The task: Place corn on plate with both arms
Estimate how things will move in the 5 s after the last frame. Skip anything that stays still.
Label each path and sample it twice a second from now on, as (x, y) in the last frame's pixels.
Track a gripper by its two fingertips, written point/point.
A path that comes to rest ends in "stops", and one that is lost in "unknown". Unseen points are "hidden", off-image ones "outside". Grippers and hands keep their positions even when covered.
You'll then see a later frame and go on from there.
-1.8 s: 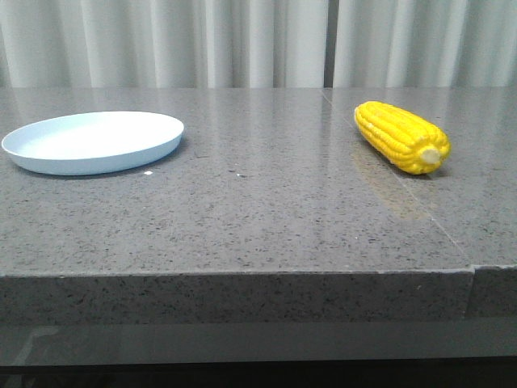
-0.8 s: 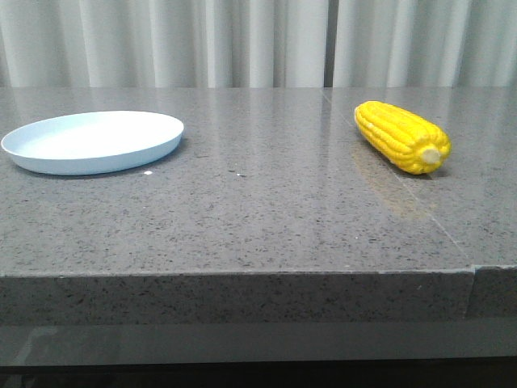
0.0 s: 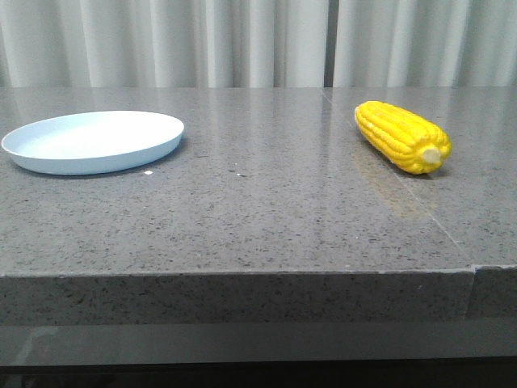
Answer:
light blue plate: (93, 142) (93, 142) (93, 142) (93, 142) (93, 142) (96, 142) (131, 137) (195, 147) (232, 154) stops
robot's left gripper: outside outside outside outside outside/(33, 110) (10, 136)/(38, 136) (60, 112)/(62, 111) (152, 121)/(153, 121) (131, 115)/(165, 106) outside outside

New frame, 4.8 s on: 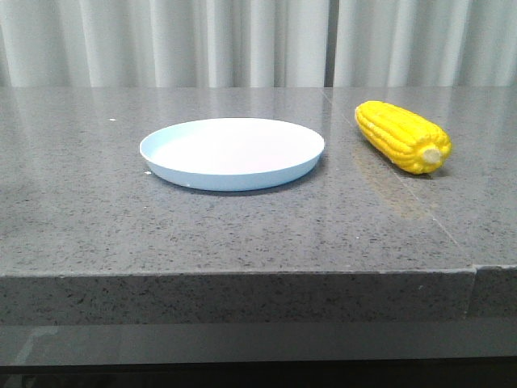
yellow corn cob: (402, 137) (402, 137) (402, 137) (402, 137) (403, 137) (405, 137) (407, 137) (416, 117) (328, 100) (256, 102) (244, 122)
robot's right gripper: outside outside outside outside outside (425, 57)/(482, 68) (378, 118)/(424, 125) (385, 112)/(421, 118) (328, 42)/(370, 45) (221, 113)/(262, 117) (212, 126)/(260, 132)

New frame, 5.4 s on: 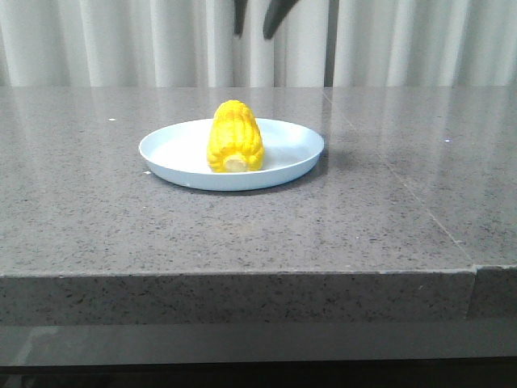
robot's right gripper: (241, 19)/(266, 24) outside outside outside outside outside stops

